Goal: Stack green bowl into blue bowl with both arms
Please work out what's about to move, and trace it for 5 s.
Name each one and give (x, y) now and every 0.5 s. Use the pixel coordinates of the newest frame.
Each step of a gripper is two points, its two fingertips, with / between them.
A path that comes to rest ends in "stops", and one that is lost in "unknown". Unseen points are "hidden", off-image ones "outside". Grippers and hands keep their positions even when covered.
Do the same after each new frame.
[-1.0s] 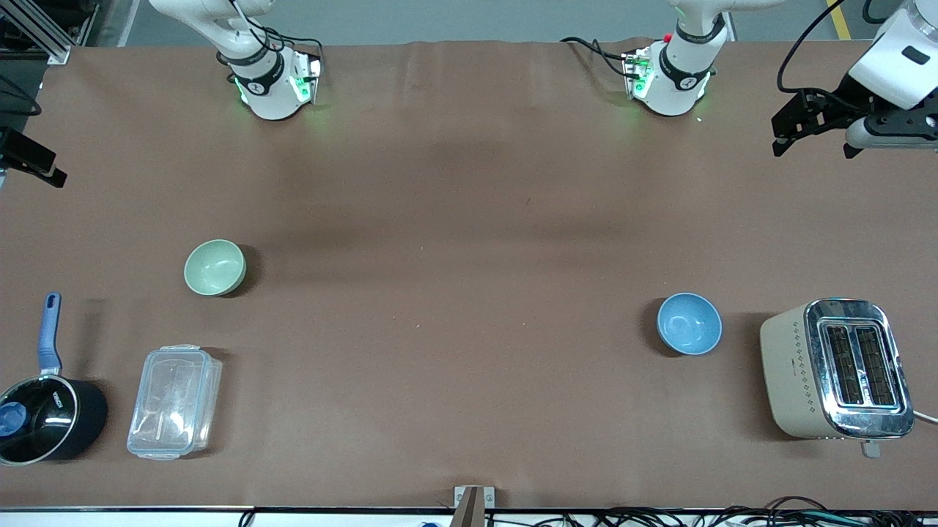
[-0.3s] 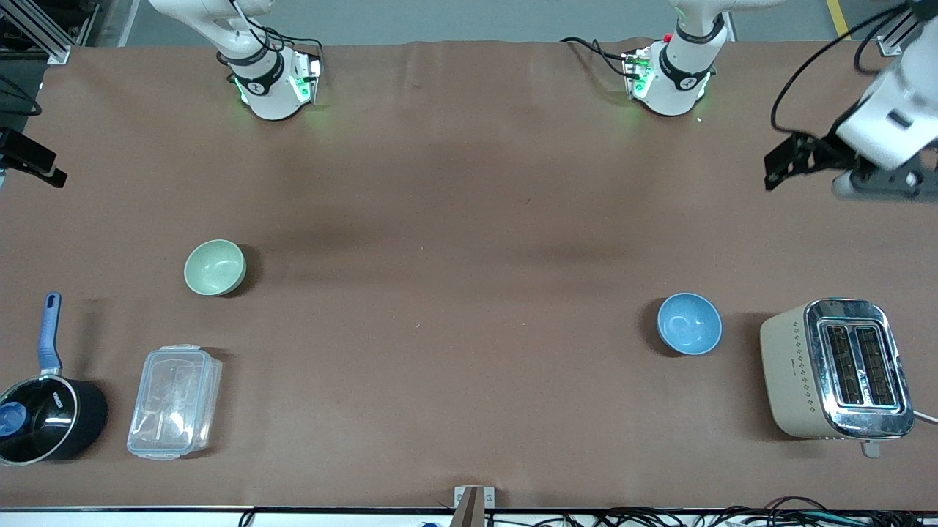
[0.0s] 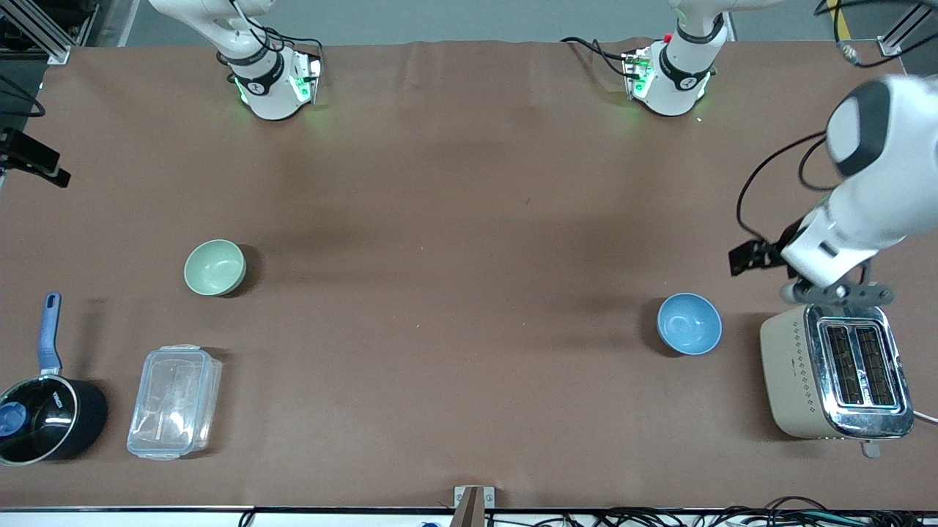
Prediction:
green bowl: (214, 268) (214, 268) (214, 268) (214, 268) (223, 266) (263, 255) (326, 250) (405, 253) (450, 252) (459, 252) (453, 260)
blue bowl: (689, 324) (689, 324) (688, 324) (664, 322) (570, 303) (492, 283) (448, 272) stops
robot's left gripper: (735, 270)/(788, 272) (706, 316)/(749, 317) (693, 325)/(720, 325) (697, 329)/(699, 330) (580, 300)/(582, 300) (482, 265)/(484, 265) (468, 278)/(479, 277) (529, 315)/(575, 310) (703, 282)/(765, 277) (778, 212)/(845, 212) (780, 163)/(845, 163)
robot's right gripper: (3, 178)/(66, 182) (81, 242)/(129, 242) (151, 268)/(191, 269) (179, 273)/(202, 273) (184, 269)/(187, 269) (180, 252)/(183, 252) (299, 245)/(302, 246) (385, 250)/(387, 251) (423, 248)/(425, 249) (431, 248)/(433, 248) (426, 257)/(428, 257)

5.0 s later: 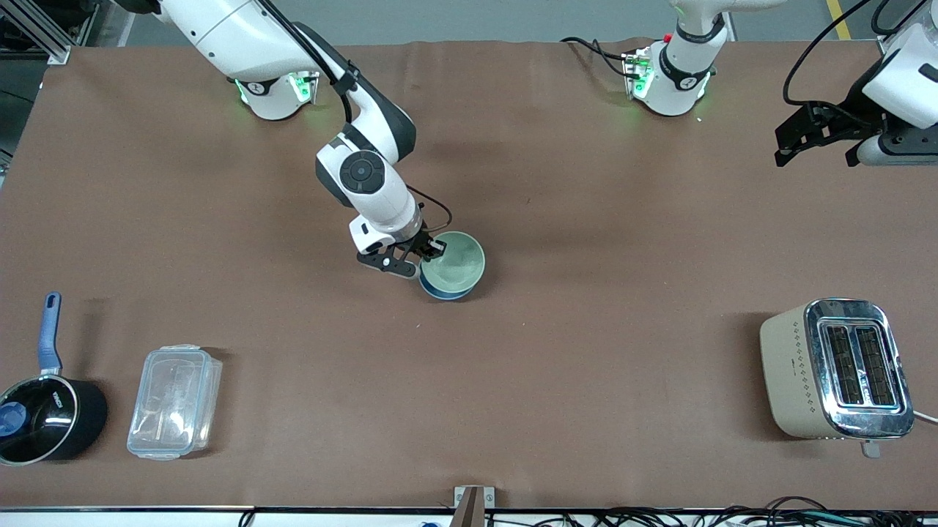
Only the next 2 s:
robot's right gripper: (426, 257)/(428, 257) (422, 258)/(427, 259) (389, 253)/(423, 263) (237, 239)/(284, 260) (89, 185)/(150, 194)

